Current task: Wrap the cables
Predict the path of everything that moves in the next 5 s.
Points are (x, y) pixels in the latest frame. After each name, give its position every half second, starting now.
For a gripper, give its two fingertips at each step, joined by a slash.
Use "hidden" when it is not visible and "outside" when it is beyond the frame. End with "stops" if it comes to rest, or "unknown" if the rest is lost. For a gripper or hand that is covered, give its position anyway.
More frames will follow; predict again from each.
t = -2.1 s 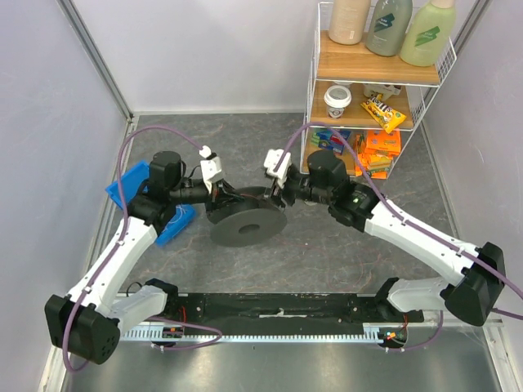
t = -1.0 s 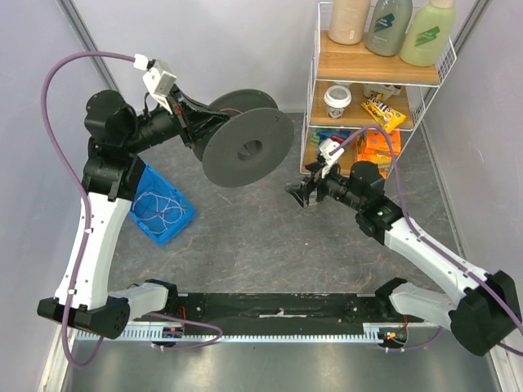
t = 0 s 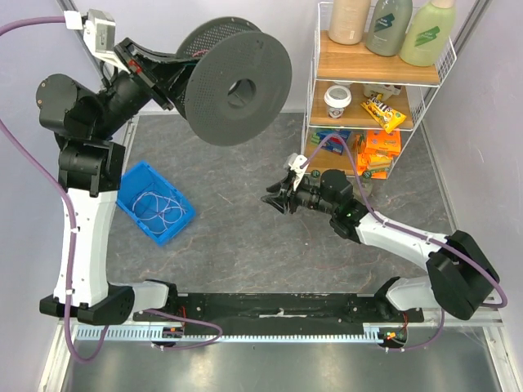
dark grey perforated spool: (233, 82) (206, 78) (236, 163) (242, 196) (245, 224) (244, 213) (230, 146) (213, 77) (209, 59) (204, 55) (183, 55)
thin red wire: (261, 188) (248, 200) (256, 200) (266, 180) (264, 191) (279, 187) (270, 168) (248, 138) (243, 131) (238, 135) (235, 148)
robot's left gripper: (204, 57)/(204, 57) (183, 66)/(183, 66) (225, 146)/(225, 146) (240, 176)/(240, 176) (247, 205)/(247, 205) (236, 189)/(236, 189) (210, 120)/(210, 120) (180, 50)/(180, 50) (174, 35)/(174, 35) (175, 32)/(175, 32) (150, 40)/(150, 40)
robot's right gripper: (262, 198)/(266, 190) (251, 227)/(251, 227) (249, 203)/(249, 203) (266, 179)/(266, 179) (274, 172)/(274, 172) (303, 170)/(303, 170) (294, 194)/(305, 171) (289, 189)/(303, 162) (275, 175)/(291, 149) (253, 166)/(257, 161) (251, 199)/(251, 199)

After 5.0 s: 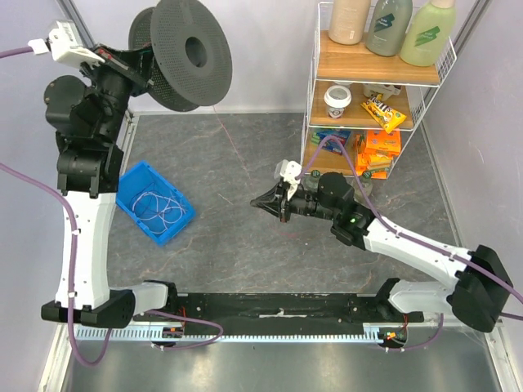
dark grey perforated spool: (181, 55) (213, 107) (236, 167) (238, 196) (235, 189) (232, 154) (222, 115) (214, 89) (210, 75) (202, 66) (188, 85)
thin red wire: (235, 149) (233, 178) (243, 172) (247, 170) (248, 176) (235, 176) (227, 176) (239, 147) (253, 145) (256, 141) (236, 151)
robot's left gripper: (152, 45)/(152, 45) (193, 93)/(193, 93) (230, 152)/(230, 152) (235, 190)/(235, 190) (218, 166)/(218, 166) (211, 128)/(211, 128) (191, 93)/(191, 93) (183, 73)/(183, 73) (179, 65)/(179, 65) (171, 59)/(171, 59) (161, 80)/(161, 80)
robot's right gripper: (252, 202)/(252, 202) (240, 219)/(240, 219) (238, 184)/(238, 184) (283, 145)/(283, 145) (295, 164)/(295, 164) (295, 183)/(299, 166) (290, 181)/(304, 157) (284, 177)/(300, 154) (262, 191)/(274, 168) (267, 175)/(267, 175) (263, 219)/(263, 219)

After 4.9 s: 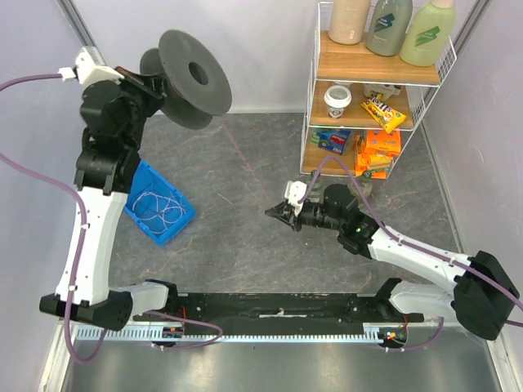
dark grey perforated spool: (186, 79) (208, 132) (232, 168) (243, 190) (258, 204) (268, 214) (267, 213) (260, 196) (254, 168) (248, 154) (244, 141)
thin red wire: (236, 147) (233, 179) (234, 189) (237, 185) (247, 186) (258, 180) (268, 176) (276, 164) (269, 160) (260, 150) (244, 138)
robot's left gripper: (158, 74)/(158, 74) (187, 123)/(187, 123) (222, 154)/(222, 154) (232, 172)/(232, 172) (249, 183)/(249, 183) (263, 194)/(263, 194) (255, 190)/(255, 190) (243, 175)/(243, 175) (231, 148)/(231, 148) (227, 132)/(227, 132) (222, 116)/(222, 116)
robot's right gripper: (265, 213)/(265, 213) (244, 239)/(244, 239) (231, 221)/(231, 221) (230, 187)/(230, 187) (231, 156)/(231, 156) (243, 140)/(243, 140) (275, 136)/(275, 136) (292, 147)/(292, 147) (295, 150)/(295, 150) (295, 156)/(295, 156) (306, 177)/(317, 168)

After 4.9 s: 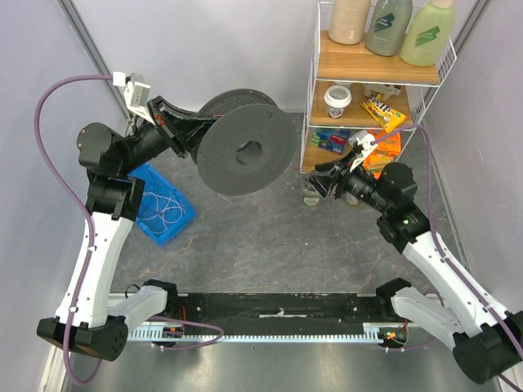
dark grey perforated spool: (244, 142) (245, 130) (246, 125) (247, 125) (247, 122) (244, 113) (242, 110) (255, 132) (257, 152) stops
thin red wire: (244, 138) hidden hidden hidden hidden hidden (274, 153) (259, 168) hidden hidden hidden
robot's left gripper: (222, 118)/(222, 118) (222, 104)/(222, 104) (222, 101)/(222, 101) (223, 101)/(223, 101) (224, 102)/(224, 102) (224, 103)/(224, 103) (216, 97)/(216, 97) (236, 119)/(236, 119) (236, 136)/(236, 136) (240, 139)/(240, 139) (245, 143)/(245, 143)
robot's right gripper: (305, 175)/(315, 166) (303, 180)/(312, 171) (300, 188)/(313, 167) (303, 174)/(314, 152) (297, 160)/(307, 141) (297, 149)/(298, 147) (279, 178)/(279, 178) (242, 193)/(242, 193) (243, 168)/(243, 168) (245, 159)/(245, 159) (248, 159)/(248, 159)

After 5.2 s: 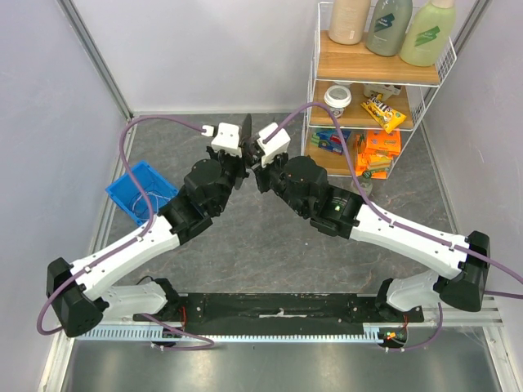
dark grey perforated spool: (255, 150) (255, 160) (256, 172) (250, 192) (239, 208) (241, 207) (246, 199) stops
robot's left gripper: (245, 142)/(245, 142) (249, 151)/(249, 151) (254, 164)/(254, 164) (253, 188)/(253, 188) (244, 210)/(244, 210) (250, 215)/(250, 215) (260, 199)/(260, 200) (258, 206)/(259, 221) (259, 223)/(260, 248) (233, 164)/(252, 186) (190, 177)/(214, 182)
robot's right gripper: (251, 156)/(251, 156) (257, 157)/(257, 157) (270, 156)/(270, 156) (282, 167)/(282, 167) (271, 169)/(271, 169) (268, 164)/(281, 163) (269, 157)/(291, 153) (274, 151)/(301, 146) (281, 154)/(308, 145) (314, 157)/(343, 146) (355, 177)/(386, 172)

